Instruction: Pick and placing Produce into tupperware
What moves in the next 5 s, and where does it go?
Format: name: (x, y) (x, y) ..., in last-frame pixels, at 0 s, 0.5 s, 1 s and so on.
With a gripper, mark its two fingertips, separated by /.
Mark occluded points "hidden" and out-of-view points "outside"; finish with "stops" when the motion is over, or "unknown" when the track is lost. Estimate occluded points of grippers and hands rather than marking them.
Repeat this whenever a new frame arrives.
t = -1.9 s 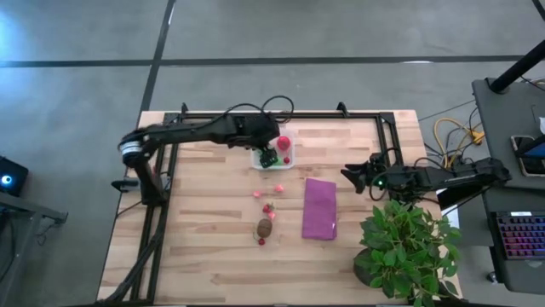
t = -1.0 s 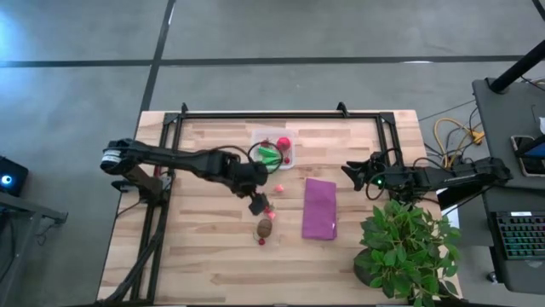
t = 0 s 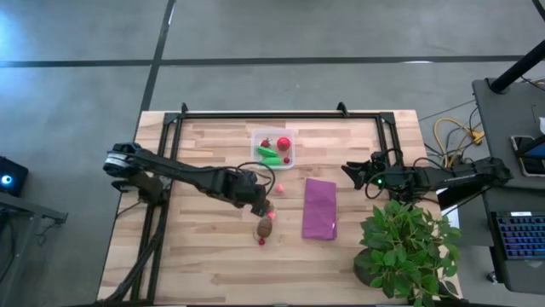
robot's left gripper: (246, 197)/(260, 204) (251, 191)/(264, 199) (250, 190)/(262, 197) (255, 190)/(263, 195) (256, 192)/(263, 196) (259, 194)/(262, 196) (269, 182)/(273, 185) (275, 145)/(278, 148) (272, 139)/(281, 146) (278, 145)/(285, 154) (264, 182)/(273, 189)

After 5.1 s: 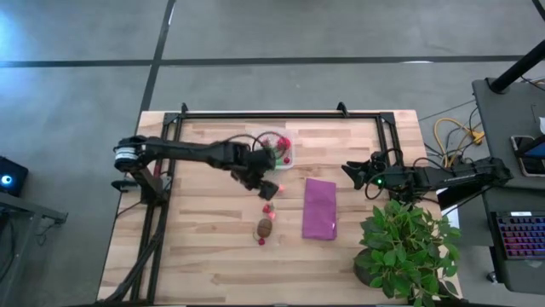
robot's left gripper: (260, 188)/(270, 195) (249, 204)/(262, 208) (267, 199)/(279, 203) (280, 194)/(286, 204) (281, 190)/(286, 201) (278, 189)/(283, 200) (279, 181)/(279, 194) (281, 181)/(281, 194) (282, 177)/(282, 190) (281, 182)/(281, 193) (281, 183)/(282, 189)

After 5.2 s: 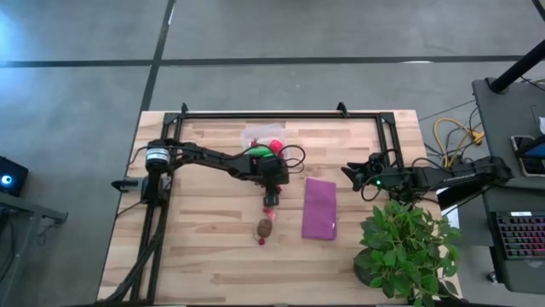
small pink peach: (278, 188) (281, 185) hidden (253, 159) stops
robot's left gripper: (282, 183)/(282, 189) (285, 178)/(285, 184) (269, 151)/(271, 157) (257, 142)/(262, 148) (255, 167)/(267, 174) (257, 192)/(266, 202) (267, 203)/(269, 212) (267, 205)/(269, 215) (267, 203)/(270, 213) (268, 205)/(270, 212) (270, 200)/(272, 206)

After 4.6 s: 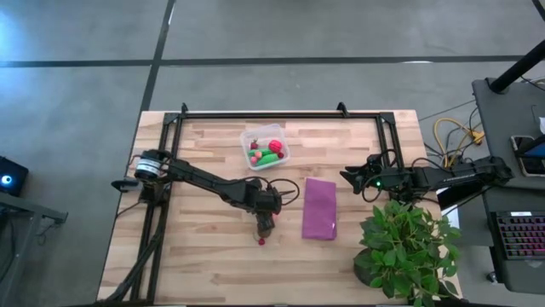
robot's left gripper: (268, 205)/(270, 211) (271, 190)/(274, 197) (261, 145)/(266, 150) (260, 145)/(270, 154) (254, 192)/(259, 205) (251, 224)/(257, 237) (264, 215)/(274, 224) (276, 209)/(280, 223) stops

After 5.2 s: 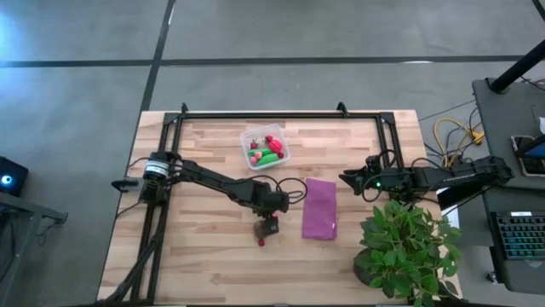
small pink peach: (274, 216) hidden hidden hidden (261, 145) stops
robot's left gripper: (274, 210)/(276, 221) (276, 211)/(278, 217) (275, 152)/(278, 156) (259, 144)/(267, 152) (253, 210)/(252, 224) (256, 218)/(252, 234) (268, 217)/(258, 229) (271, 223)/(260, 235) (268, 224)/(257, 235) (267, 223)/(260, 233) (274, 205)/(269, 216)

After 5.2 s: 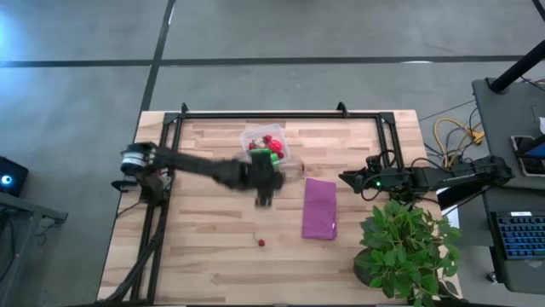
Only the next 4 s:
robot's left gripper: (274, 174)/(274, 186) (252, 134)/(260, 142) (252, 143)/(261, 155) (255, 209)/(246, 226) (268, 227)/(260, 245) (268, 236)/(263, 249) (266, 237)/(262, 250) (265, 240)/(263, 247) (264, 241)/(263, 246)

